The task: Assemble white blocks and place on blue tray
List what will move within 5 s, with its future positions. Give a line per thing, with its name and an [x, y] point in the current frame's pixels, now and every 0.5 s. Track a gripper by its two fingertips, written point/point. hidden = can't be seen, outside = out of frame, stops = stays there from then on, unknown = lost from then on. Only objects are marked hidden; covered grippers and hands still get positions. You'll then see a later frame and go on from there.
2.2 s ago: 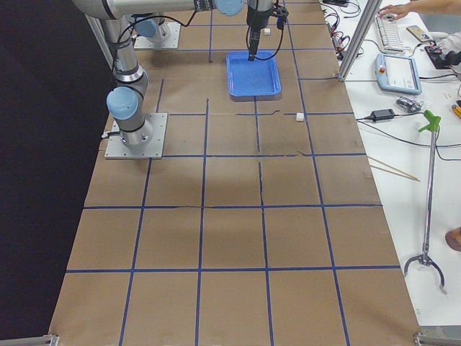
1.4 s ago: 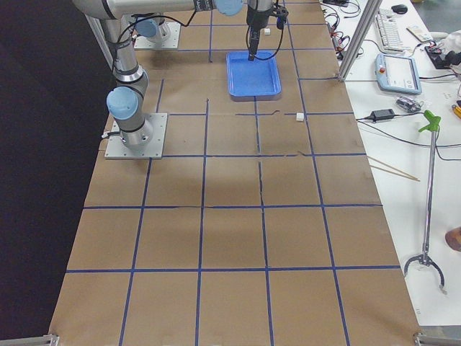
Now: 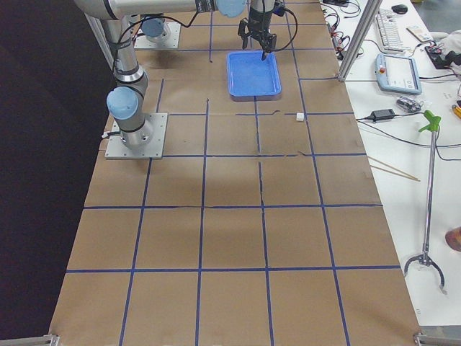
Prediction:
small white block: hidden hidden hidden hidden [267, 31] [269, 28] [267, 34] [262, 45] [257, 55] [251, 66] [251, 69]
robot's left gripper: outside/[258, 8] [268, 10]/[268, 18] [269, 23]/[269, 31] [266, 28]/[267, 36] [267, 31]/[267, 35] [269, 27]/[267, 30] [270, 34]/[265, 35] [263, 51]/[257, 51] [257, 62]/[251, 62] [254, 67]/[248, 67] [254, 71]/[248, 71]
robot's right gripper: [246, 49]/[263, 60] [255, 58]/[277, 64] [281, 64]/[303, 66] [298, 78]/[319, 79] [298, 92]/[318, 94] [295, 104]/[314, 106] [290, 110]/[309, 112] [290, 113]/[308, 114] [287, 116]/[305, 117] [288, 116]/[305, 117] [294, 116]/[303, 117]

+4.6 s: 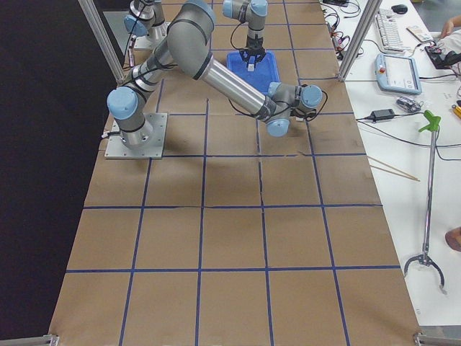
small white block: [300, 117] [300, 117] [300, 117] [294, 108] [288, 98] [283, 92] hidden hidden [259, 75] stops
robot's left gripper: [254, 68]/[248, 68] [254, 71]/[248, 71] [257, 70]/[245, 71] [258, 54]/[243, 55] [246, 18]/[229, 20] outside outside outside stops
robot's right gripper: [288, 116]/[305, 117] [295, 117]/[302, 117] [297, 116]/[304, 116] [303, 111]/[311, 111] [293, 100]/[301, 100] [276, 87]/[282, 87] [268, 77]/[274, 77] [259, 77]/[266, 76] [255, 76]/[261, 76] stops

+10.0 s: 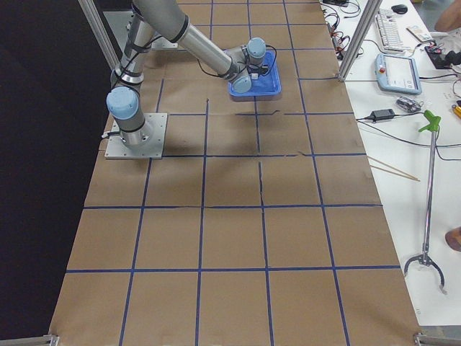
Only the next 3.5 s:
robot's right gripper: [248, 76]/[258, 76] [248, 76]/[258, 76] [247, 73]/[263, 73] [248, 65]/[264, 69] [254, 63]/[270, 71] [251, 57]/[263, 70] [246, 47]/[250, 61] [244, 45]/[245, 60]

